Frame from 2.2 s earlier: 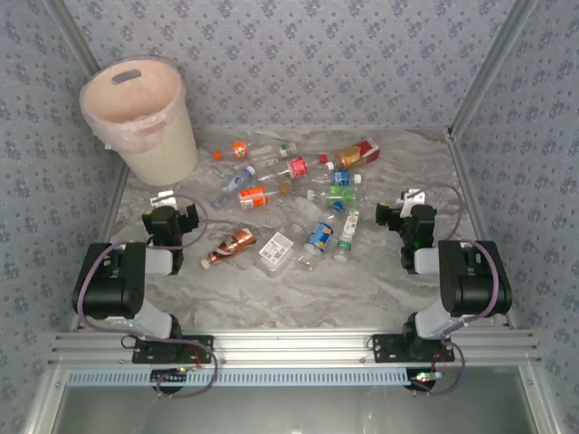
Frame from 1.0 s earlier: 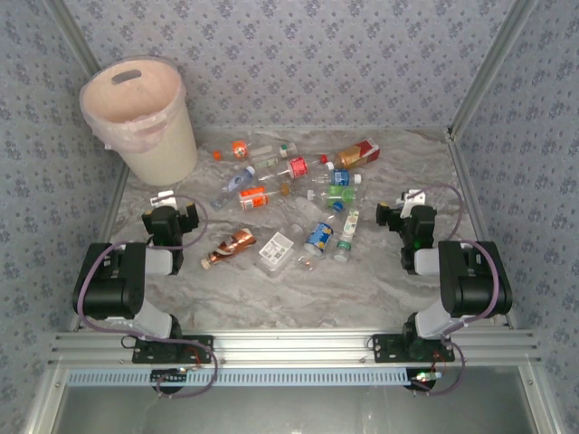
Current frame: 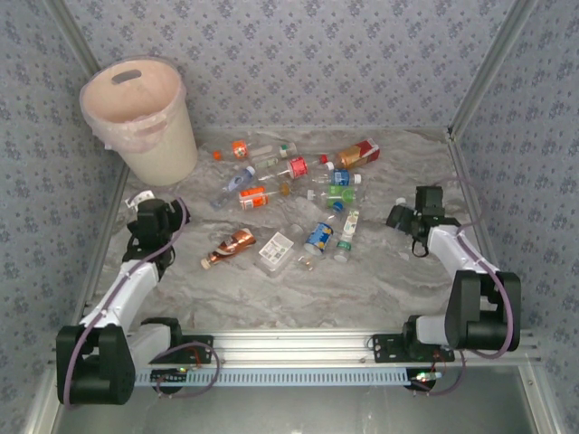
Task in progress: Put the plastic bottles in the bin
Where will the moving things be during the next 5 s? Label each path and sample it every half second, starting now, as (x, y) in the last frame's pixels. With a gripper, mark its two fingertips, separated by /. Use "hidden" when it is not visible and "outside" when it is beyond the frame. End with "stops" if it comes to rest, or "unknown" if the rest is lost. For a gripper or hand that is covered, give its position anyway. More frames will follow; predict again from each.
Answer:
clear water bottle with blue label: (402, 222) (402, 222) (395, 202) (363, 186) (318, 182) (298, 179) (295, 178) (275, 171) (215, 136) (161, 93) (147, 84)
robot's left gripper: (150, 215)/(180, 201) (159, 216)/(186, 201) (192, 202)/(216, 188) (254, 176)/(273, 173) (291, 174)/(307, 175) (302, 177)/(315, 178) (303, 177)/(314, 177) (287, 168)/(299, 167) (216, 124)/(236, 124) (131, 63)/(156, 58) (114, 68)/(136, 62)
robot's right gripper: (399, 217)/(428, 231) (392, 233)/(418, 242) (397, 218)/(416, 225) (339, 192)/(355, 192) (302, 197)/(314, 193) (289, 200)/(300, 195) (291, 209)/(307, 198) (321, 204)/(347, 188) (344, 184)/(377, 183) (343, 180)/(375, 181) (339, 179)/(372, 179)

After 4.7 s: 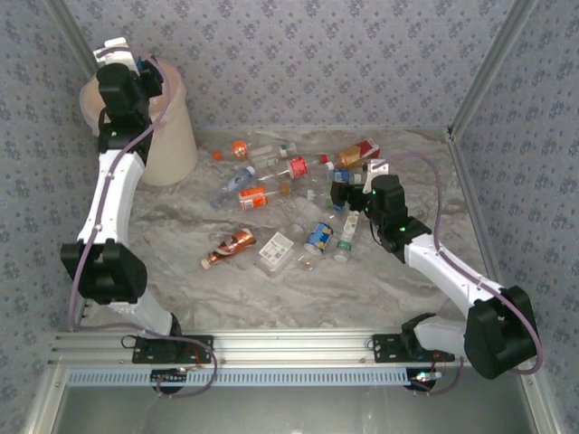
clear water bottle with blue label: (145, 77) (149, 88) (153, 99) (156, 106) hidden hidden hidden hidden hidden hidden hidden
clear bottle with white and green label: (348, 231) (348, 231) (348, 231) (348, 231) (348, 231) (348, 231) (348, 231) (350, 231) (354, 229) (358, 228) (349, 211)
cream bin with plastic liner: (141, 122) (144, 123) (147, 124) (151, 125) stops
robot's left gripper: (124, 61)/(148, 56) (124, 64)/(145, 60) (146, 83)/(163, 77) (159, 93)/(175, 85) (172, 96)/(191, 86) (167, 92)/(189, 81) (182, 91)/(207, 85) (217, 120)/(242, 115) (226, 130)/(252, 126) (231, 135)/(257, 131) (255, 150)/(276, 146)
robot's right gripper: (340, 179)/(372, 179) (339, 180)/(371, 180) (339, 182)/(371, 182) (339, 186)/(371, 186) (339, 186)/(371, 187) (347, 203)/(378, 208) (343, 227)/(368, 239) (338, 243)/(357, 251) (335, 248)/(352, 255) (345, 248)/(356, 254) (340, 226)/(352, 228)

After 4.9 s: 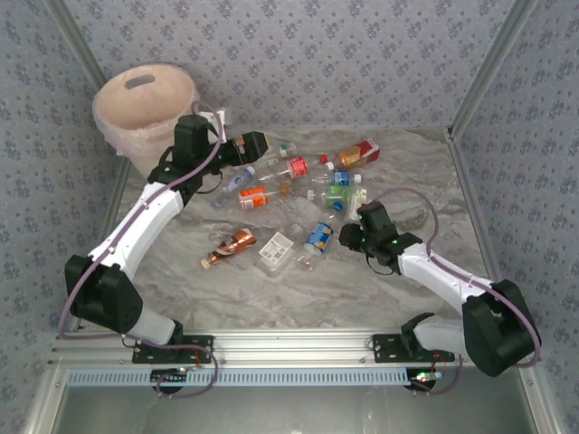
clear bottle with white and green label: (356, 214) (323, 197) (305, 187) (299, 188) (295, 186) (277, 171) (256, 147) (214, 96) (160, 75) hidden hidden
robot's left gripper: (247, 144)/(269, 140) (283, 171)/(302, 167) (296, 177)/(315, 176) (300, 178)/(312, 178) (296, 176)/(308, 175) (284, 170)/(297, 167) (251, 132)/(265, 129) (204, 63)/(225, 64) (139, 58)/(162, 58) (123, 84)/(143, 84) (143, 97)/(162, 98)
robot's right gripper: (346, 232)/(358, 235) (314, 217)/(325, 216) (296, 209)/(305, 207) (290, 213)/(299, 210) (289, 214)/(310, 206) (320, 206)/(346, 201) (336, 196)/(362, 199) (342, 189)/(369, 193) (343, 188)/(369, 193) (342, 189)/(368, 194) (337, 188)/(363, 193)

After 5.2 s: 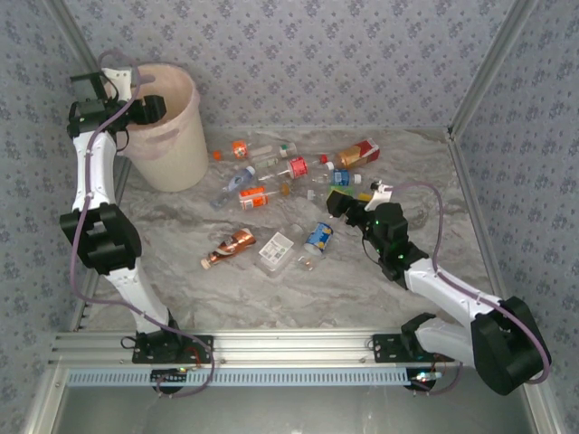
square clear bottle with white label: (278, 250) (278, 250) (278, 250) (278, 250) (278, 250) (278, 250) (278, 250) (279, 248) (280, 232) (284, 207) (282, 171)
robot's left gripper: (145, 100)/(165, 100) (148, 96)/(174, 95) (154, 81)/(185, 81) (187, 101)/(221, 102) (253, 188)/(281, 202) (271, 238)/(292, 259) (276, 240)/(296, 261) (279, 239)/(296, 255) (274, 225)/(293, 238) (280, 198)/(299, 207) (276, 170)/(295, 176)
robot's right gripper: (335, 188)/(361, 193) (334, 189)/(361, 197) (337, 199)/(363, 210) (337, 199)/(363, 211) (341, 198)/(367, 210) (344, 196)/(369, 209) (344, 195)/(370, 209) (345, 196)/(370, 209) (342, 197)/(367, 209) (327, 197)/(352, 201) (317, 200)/(342, 198)

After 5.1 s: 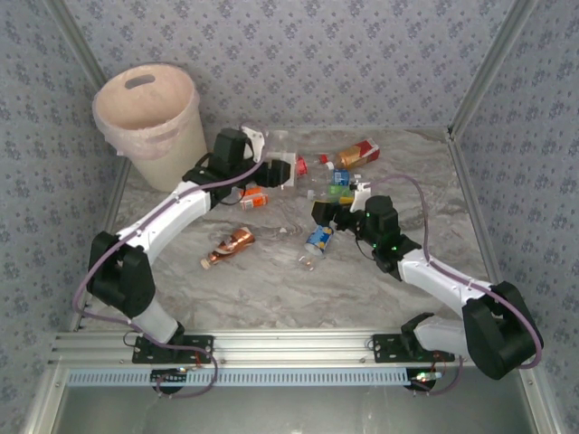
square clear bottle with white label: (281, 163) (253, 99) (182, 42) (126, 41) hidden hidden hidden hidden hidden hidden hidden
robot's left gripper: (274, 162)/(293, 167) (249, 98)/(271, 104) (178, 52)/(208, 50) (113, 45)/(140, 34) (121, 72)/(149, 73) (132, 86)/(158, 93) (133, 91)/(163, 99) (127, 85)/(162, 91) (129, 78)/(165, 75) (206, 117)/(240, 124) (223, 150)/(252, 164)

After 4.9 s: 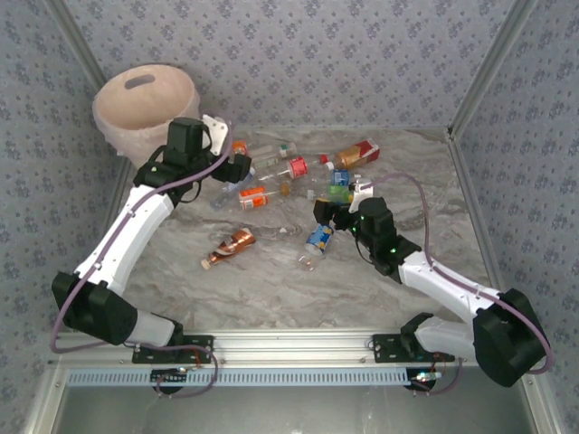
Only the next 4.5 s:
brown coffee bottle: (230, 247) (230, 248) (227, 250) (226, 250) (227, 247) (229, 236) (233, 219) (233, 185) (231, 147) (229, 110)
robot's left gripper: (220, 146)/(251, 158) (240, 198)/(260, 219) (245, 232)/(260, 255) (239, 234)/(252, 253) (241, 232)/(251, 244) (242, 221)/(253, 231) (242, 200)/(254, 209) (248, 175)/(261, 182) (244, 134)/(258, 138) (229, 90)/(245, 93)
robot's right gripper: (321, 197)/(351, 195) (321, 197)/(351, 196) (320, 197)/(350, 196) (321, 198)/(350, 196) (321, 197)/(351, 196) (321, 198)/(351, 197) (318, 196)/(347, 194) (313, 194)/(343, 192) stops

